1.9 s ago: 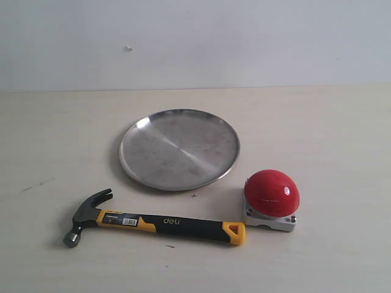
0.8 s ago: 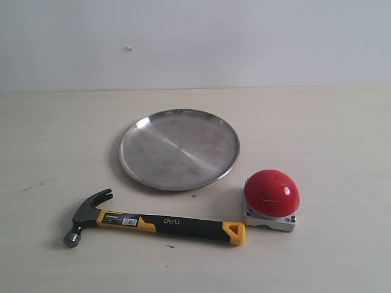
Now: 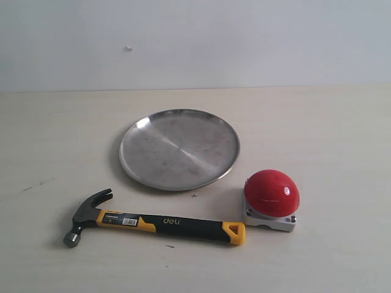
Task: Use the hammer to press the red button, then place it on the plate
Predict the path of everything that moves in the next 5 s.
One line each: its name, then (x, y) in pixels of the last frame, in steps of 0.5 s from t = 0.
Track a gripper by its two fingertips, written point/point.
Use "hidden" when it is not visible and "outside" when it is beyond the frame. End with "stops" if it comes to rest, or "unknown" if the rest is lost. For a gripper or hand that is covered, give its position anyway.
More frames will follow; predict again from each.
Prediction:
robot's right gripper: outside outside outside outside outside outside outside (220, 181)/(220, 181) (112, 230)/(135, 194) (109, 238)/(121, 198) (114, 240)/(123, 202)

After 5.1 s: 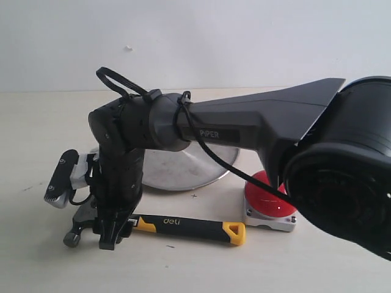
black and yellow claw hammer: (153, 223) (153, 223) (150, 228) (139, 219) (106, 164) (89, 153) (97, 141) (105, 129) (109, 123) (110, 115) hidden
robot's right gripper: (113, 239)/(123, 202) (121, 245)/(129, 211) (124, 243)/(129, 223) (111, 226)/(116, 210) (75, 179)/(85, 163) (50, 157)/(64, 143) (75, 94)/(96, 81) (54, 76)/(85, 65) (71, 63)/(102, 56) (81, 47)/(112, 44) (92, 54)/(121, 51)

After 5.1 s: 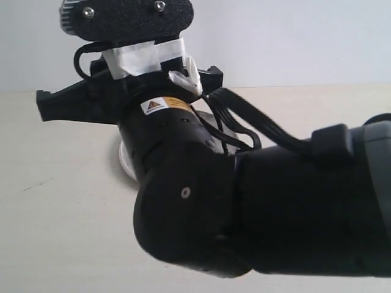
black and yellow claw hammer: hidden (179, 92) (187, 87) (189, 89) hidden (181, 101) (178, 93) (178, 99) (172, 104) stops
robot's left gripper: outside (101, 156)/(101, 156) (124, 177)/(124, 177) (133, 183)/(134, 183) (159, 149)/(160, 149) (148, 134)/(162, 111) (160, 133)/(172, 108) (175, 147)/(187, 132) (187, 147)/(201, 135) (186, 146)/(194, 140) (182, 148)/(192, 144)
robot's right gripper: (106, 58)/(134, 56) (167, 29)/(193, 30) (170, 31)/(196, 29) (174, 37)/(199, 33) (185, 33)/(210, 30) (157, 41)/(182, 41) (158, 28)/(184, 31) (160, 40)/(185, 42) (150, 46)/(174, 48) (146, 47)/(170, 49) (145, 49)/(170, 49)

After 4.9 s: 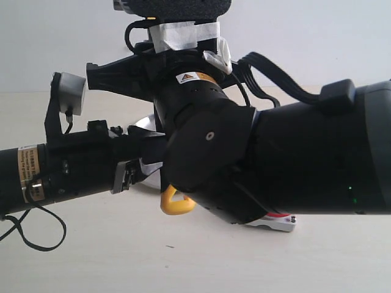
black and yellow claw hammer: (170, 105) (170, 107) (178, 116) (136, 117) (116, 96) (60, 38) (87, 38) (117, 61) (114, 74) (114, 78) (119, 83)
robot's left gripper: (183, 148)/(192, 143) (180, 150)/(190, 147) (164, 161)/(176, 161) (115, 141)/(130, 147) (86, 114)/(100, 125) (33, 36)/(50, 51) (68, 45)/(79, 66) (79, 87)/(94, 105) (79, 87)/(94, 105) (80, 87)/(94, 105) (82, 86)/(91, 106)
robot's right gripper: (145, 49)/(170, 49) (147, 49)/(175, 49) (168, 26)/(202, 26) (163, 21)/(197, 10) outside outside outside (312, 38)/(335, 23) (242, 162)/(242, 162) (189, 185)/(189, 185) (259, 30)/(261, 30)

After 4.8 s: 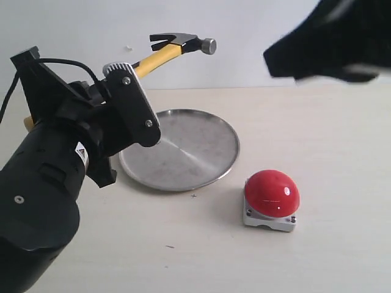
black and yellow claw hammer: (114, 80) (126, 87) (136, 93) (153, 106) (170, 115) (187, 123) (197, 128) (199, 129) (199, 128) (198, 127) (196, 124)
robot's left gripper: (81, 86)/(92, 106) (90, 88)/(98, 109) (103, 91)/(111, 113) (118, 102)/(124, 123) (122, 103)/(127, 125) (128, 106)/(133, 128) (156, 121)/(159, 144) (160, 123)/(163, 146) (158, 123)/(161, 147) stops
robot's right gripper: (270, 65)/(271, 65) (238, 48)/(264, 41) (307, 64)/(314, 47) (277, 99)/(260, 72) (222, 104)/(197, 57) (223, 128)/(207, 85) (246, 136)/(234, 95) (253, 143)/(240, 103) (237, 143)/(227, 111) (236, 142)/(226, 110) (234, 143)/(225, 121)

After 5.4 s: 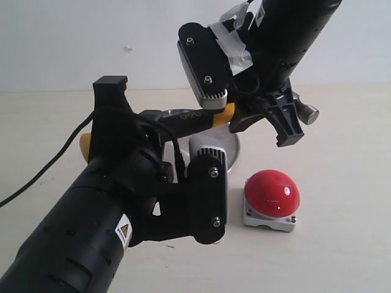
black and yellow claw hammer: (194, 121) (208, 90) (225, 75) (217, 94) (206, 106) (206, 102) (202, 100) (189, 105) (175, 109) (166, 112) (167, 110)
robot's left gripper: (154, 117)/(157, 140) (126, 68)/(150, 114) (79, 26)/(128, 85) (19, 17)/(78, 48) (62, 66)/(105, 78) (39, 126)/(77, 128) (107, 99)/(118, 94) (137, 139)/(147, 143) (149, 161)/(158, 174) (149, 174)/(152, 179) (152, 160)/(157, 165)
robot's right gripper: (236, 129)/(227, 107) (243, 106)/(237, 86) (262, 89)/(257, 70) (266, 79)/(255, 60) (240, 62)/(226, 45) (241, 62)/(227, 45) (238, 79)/(223, 63) (202, 90)/(185, 75) (202, 87)/(185, 70) (202, 86)/(186, 69) (213, 90)/(189, 62)

